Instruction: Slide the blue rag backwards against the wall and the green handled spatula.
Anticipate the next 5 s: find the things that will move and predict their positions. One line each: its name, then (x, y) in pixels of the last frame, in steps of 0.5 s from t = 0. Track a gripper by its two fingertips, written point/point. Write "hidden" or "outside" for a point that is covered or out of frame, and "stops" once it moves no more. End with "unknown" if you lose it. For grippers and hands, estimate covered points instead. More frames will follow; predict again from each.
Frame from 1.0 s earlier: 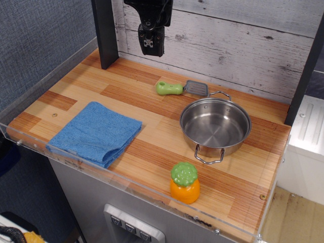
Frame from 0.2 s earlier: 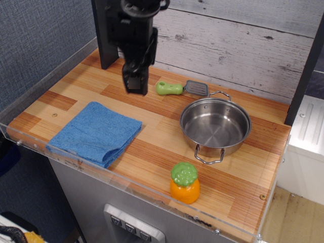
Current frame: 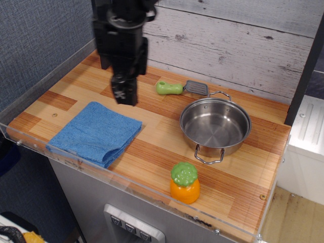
blue folded rag: (96, 134) (96, 134) (96, 134) (96, 135) (95, 134) (96, 123) (102, 98) (109, 82) (110, 79) (116, 86) (121, 89)
black robot gripper: (125, 105)/(129, 103) (102, 125)/(106, 122) (91, 139)/(95, 136) (86, 154)/(89, 150) (85, 155)/(89, 151) (88, 142)/(91, 139) (96, 113)/(98, 110) (107, 95)/(109, 92) (109, 94)/(111, 91) (112, 81)/(115, 78) (112, 52)/(115, 49)

